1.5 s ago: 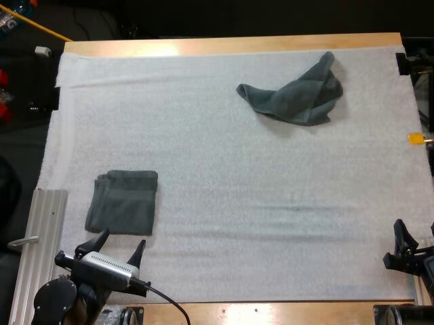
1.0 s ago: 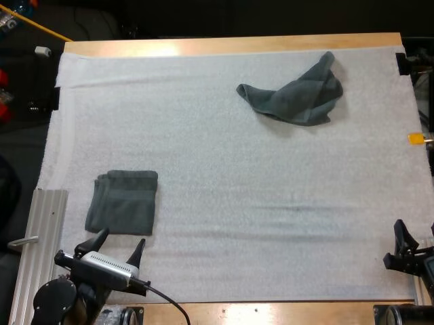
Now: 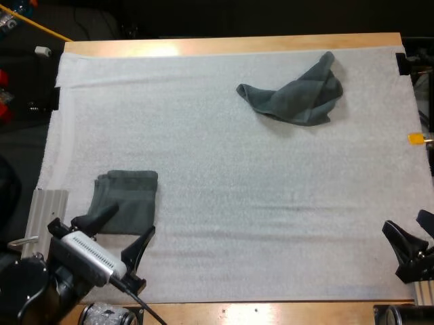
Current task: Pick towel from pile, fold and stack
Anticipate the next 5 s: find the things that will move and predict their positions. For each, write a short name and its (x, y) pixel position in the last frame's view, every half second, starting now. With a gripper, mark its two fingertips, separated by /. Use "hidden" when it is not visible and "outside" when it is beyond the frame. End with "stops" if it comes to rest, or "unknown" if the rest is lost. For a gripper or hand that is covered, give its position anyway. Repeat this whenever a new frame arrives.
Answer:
dark grey towel: (298, 97) (298, 97) (298, 97) (298, 97) (299, 96) (299, 93) (316, 101) (298, 156) (231, 188) (258, 202) (283, 194)
robot's left gripper: (118, 210)/(150, 229) (122, 208)/(154, 227) (124, 216)/(154, 234) (124, 219)/(155, 236) (124, 219)/(155, 235) (124, 219)/(155, 235) (124, 219)/(155, 235) (132, 223)/(160, 242) stops
robot's right gripper: (385, 228)/(422, 209) (368, 164)/(399, 152) (328, 109)/(356, 110) (321, 99)/(347, 103) (312, 107)/(335, 111) (315, 107)/(316, 107) (332, 80)/(333, 80) (312, 131)/(313, 130) (253, 165)/(253, 165) (306, 170)/(306, 169) (323, 174)/(347, 158)

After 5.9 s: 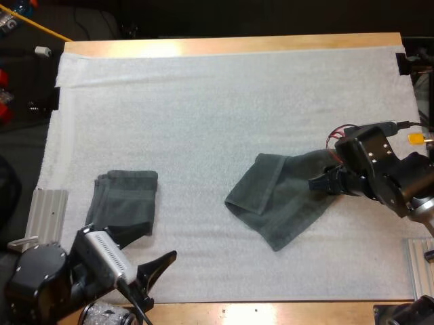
dark grey towel: (285, 192) (285, 192) (285, 192) (285, 192) (285, 192) (285, 192) (286, 192) (287, 192) (288, 192) (290, 192) (306, 193)
robot's left gripper: (150, 230)/(173, 254) (186, 227)/(207, 253) (236, 228)/(253, 258) (247, 228)/(264, 257) (251, 227)/(267, 256) (265, 233)/(278, 263) (284, 244)/(293, 273) (282, 230)/(296, 256) (278, 232)/(291, 254) (284, 235)/(288, 242) (284, 219)/(285, 220)
robot's right gripper: (330, 176)/(358, 164) (360, 164)/(390, 156) (357, 177)/(384, 174) (349, 169)/(367, 169) (356, 168)/(363, 169) (361, 168)/(361, 168) (364, 169)/(365, 169) (365, 174)/(365, 174) (365, 174)/(365, 174) (365, 176)/(366, 176) (371, 169)/(372, 169)

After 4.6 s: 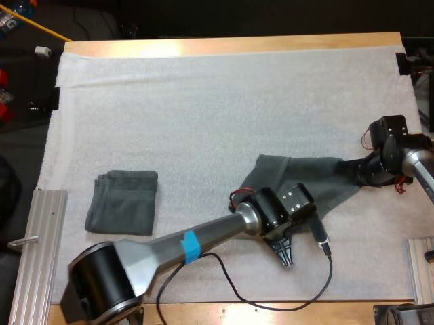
dark grey towel: (290, 192) (310, 193) (308, 212) (307, 231) (290, 212) (275, 192) (269, 177) stops
robot's left gripper: (288, 231)/(292, 238) (281, 215)/(282, 216) (258, 208)/(259, 209) (238, 225)/(239, 226) (230, 192)/(231, 193) (224, 144)/(225, 145) (218, 125)/(223, 128) (207, 100)/(233, 112) (178, 119)/(208, 133) (171, 171)/(199, 183) (177, 202)/(203, 211)
robot's right gripper: (365, 178)/(366, 178) (375, 171)/(376, 171) (391, 186)/(391, 185) (389, 203)/(390, 203) (366, 172)/(367, 172) (346, 132)/(346, 132) (338, 117)/(339, 117) (323, 82)/(342, 86) (336, 108)/(361, 103) (351, 168)/(381, 162) (346, 206)/(375, 203)

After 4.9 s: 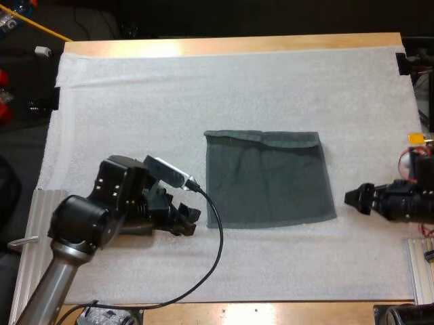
robot's left gripper: (176, 198)/(202, 207) (181, 206)/(206, 215) (181, 207)/(206, 214) (181, 207)/(206, 214) (190, 193)/(209, 201) (216, 211)/(234, 214) (214, 222)/(233, 223) (223, 218)/(229, 218) (226, 201)/(227, 201) (217, 207)/(217, 207) (213, 183)/(214, 183)
robot's right gripper: (349, 200)/(378, 196) (337, 217)/(361, 219) (328, 212)/(345, 216) (332, 213)/(336, 215) (337, 207)/(338, 208) (339, 212)/(340, 213) (340, 213)/(341, 213) (340, 213)/(341, 213) (340, 193)/(341, 193) (345, 211)/(346, 211) (340, 185)/(341, 185)

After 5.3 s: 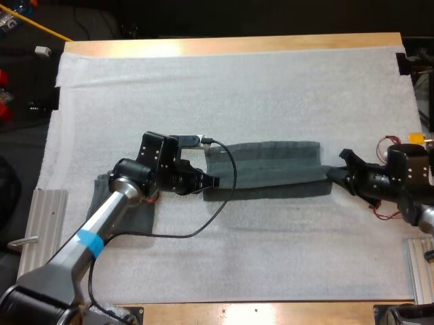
dark grey towel: (267, 171) (265, 170) (265, 169) (265, 169) (265, 169) (265, 169) (265, 169) (265, 169) (265, 169) (271, 173) (312, 175)
robot's left gripper: (216, 177)/(217, 177) (216, 164)/(216, 164) (215, 158)/(231, 155) (219, 141)/(238, 139) (201, 153)/(222, 154) (182, 187)/(203, 191) (178, 196)/(200, 199) stops
robot's right gripper: (334, 170)/(335, 171) (328, 160)/(329, 161) (320, 145)/(330, 152) (318, 122)/(329, 127) (325, 140)/(342, 139) (343, 167)/(368, 162) (341, 167)/(366, 161) (321, 170)/(341, 168) (307, 167)/(323, 171) (321, 178)/(322, 178) (380, 166)/(381, 166)

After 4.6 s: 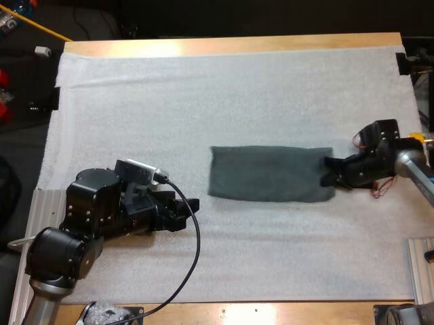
dark grey towel: (272, 174) (321, 175) (305, 176) (292, 176) stops
robot's left gripper: (178, 196)/(200, 199) (178, 196)/(200, 199) (179, 197)/(201, 200) (180, 197)/(201, 200) (180, 197)/(201, 200) (179, 202)/(200, 205) (179, 202)/(200, 205) (179, 200)/(201, 204) (201, 178)/(224, 174) (247, 183)/(268, 177) (269, 195)/(292, 188)
robot's right gripper: (331, 179)/(331, 179) (373, 166)/(373, 166) (298, 179)/(298, 179) (271, 174)/(284, 171) (244, 184)/(269, 180) (237, 197)/(262, 191) (272, 192)/(301, 179) (320, 202)/(354, 186) (327, 204)/(362, 188) (328, 207)/(363, 190) (335, 219)/(370, 203)

